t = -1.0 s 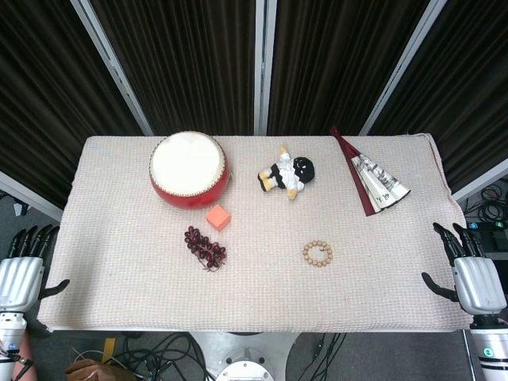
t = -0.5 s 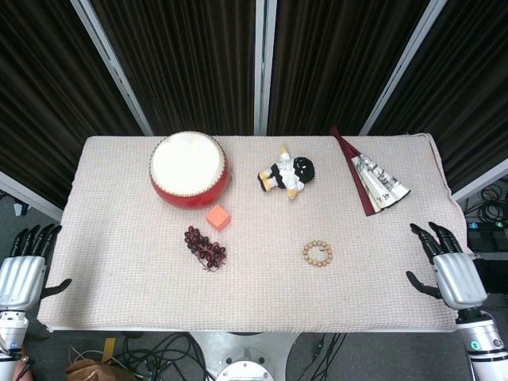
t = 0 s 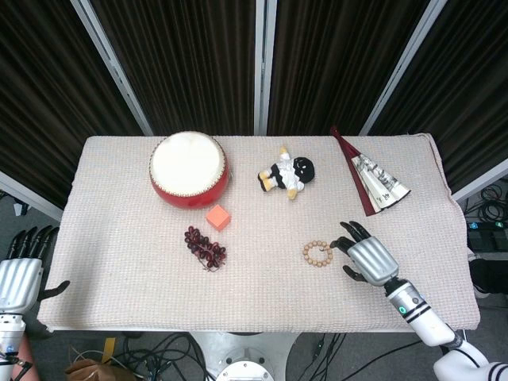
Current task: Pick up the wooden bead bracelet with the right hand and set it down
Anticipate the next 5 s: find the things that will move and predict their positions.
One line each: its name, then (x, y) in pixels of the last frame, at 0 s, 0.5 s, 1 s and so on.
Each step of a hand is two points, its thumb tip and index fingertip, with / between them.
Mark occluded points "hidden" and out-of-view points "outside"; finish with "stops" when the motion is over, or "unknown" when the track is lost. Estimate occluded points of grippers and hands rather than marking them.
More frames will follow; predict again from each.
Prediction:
wooden bead bracelet: (317, 253) (317, 253) (317, 253) (316, 252) (313, 254) (309, 254) (309, 255) (301, 251) (299, 249) (301, 246) (307, 242)
left robot hand: (69, 283)/(59, 228) (70, 283)/(59, 229) (69, 284)/(58, 230) (68, 285)/(57, 231) (70, 285)/(60, 231) (73, 284)/(63, 230) (74, 284)/(66, 230) stops
right robot hand: (344, 267)/(331, 245) (332, 266)/(322, 251) (326, 266)/(319, 255) (325, 263)/(320, 256) (323, 255)/(318, 250) (315, 251)/(305, 252) (315, 249)/(304, 254) (329, 237)/(298, 246) (321, 233)/(290, 251) (304, 244)/(293, 259) (308, 240)/(297, 254)

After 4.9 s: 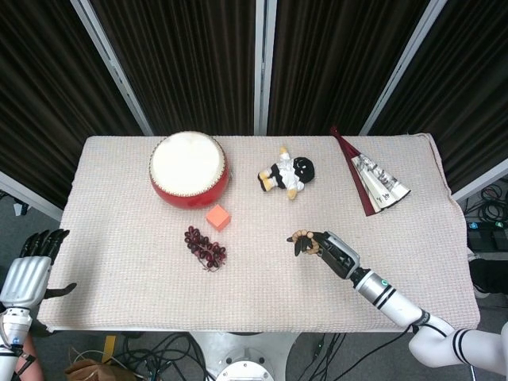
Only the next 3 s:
wooden bead bracelet: (306, 242) (311, 240) (315, 237) (317, 233) (319, 229) (316, 231) (298, 248)
right robot hand: (308, 240)/(296, 255) (311, 238)/(301, 252) (313, 234)/(304, 249) (316, 229)/(305, 245) (319, 229)/(307, 241) (319, 244)/(313, 234) (312, 254)/(315, 211)

